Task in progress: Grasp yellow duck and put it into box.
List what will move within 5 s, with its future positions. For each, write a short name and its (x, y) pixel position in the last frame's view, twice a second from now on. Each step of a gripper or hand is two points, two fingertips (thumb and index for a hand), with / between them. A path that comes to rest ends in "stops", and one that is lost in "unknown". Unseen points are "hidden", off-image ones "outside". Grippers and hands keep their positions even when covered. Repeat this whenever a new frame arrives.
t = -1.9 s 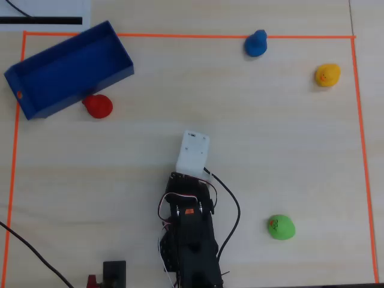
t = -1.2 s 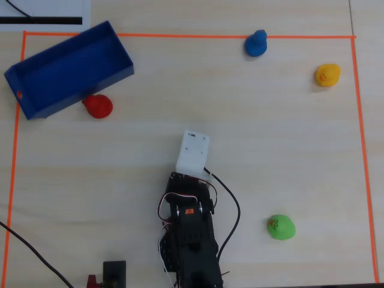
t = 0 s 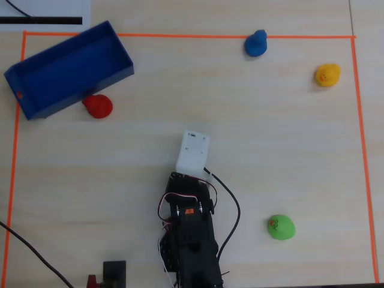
human hand: outside outside outside outside outside outside outside outside (19, 107)/(4, 104) (20, 102)/(5, 99) (18, 97)/(4, 95)
gripper: (184, 176)/(182, 176) (184, 176)/(184, 176) (187, 153)/(187, 153) (215, 109)/(214, 109) (266, 89)/(266, 89) (302, 98)/(302, 98) (313, 87)/(311, 86) (322, 80)/(310, 68) (338, 79)/(327, 67) (342, 81)/(331, 70) (334, 75)/(328, 71)

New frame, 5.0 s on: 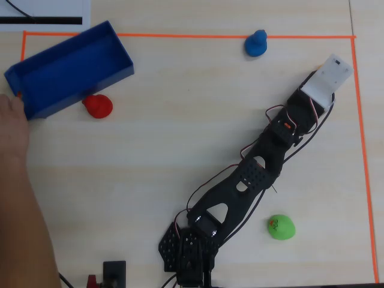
yellow rubber duck: (329, 74) (332, 74) (290, 88) (208, 93) (135, 94) (95, 79) (71, 74) (65, 67) (70, 67) stops
human hand: (18, 97)/(4, 95) (13, 115)/(6, 103) outside outside outside outside outside outside outside outside outside
gripper: (334, 75)/(328, 71) (336, 76)/(334, 74) (288, 91)/(287, 89) (213, 111)/(210, 109) (126, 98)/(124, 97) (88, 69)/(85, 67) (73, 71)/(70, 70) (66, 61)/(63, 60) (78, 47)/(65, 47) (95, 6)/(89, 6) (169, 60)/(169, 60)

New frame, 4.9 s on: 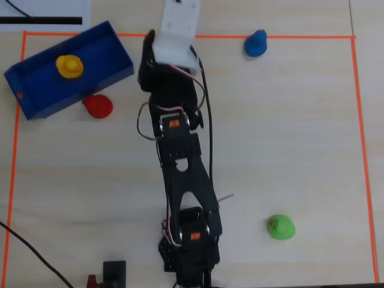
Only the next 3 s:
gripper: (161, 35)/(161, 35) (174, 153)/(174, 153) (180, 174)/(180, 174) (181, 177)/(181, 177) stops

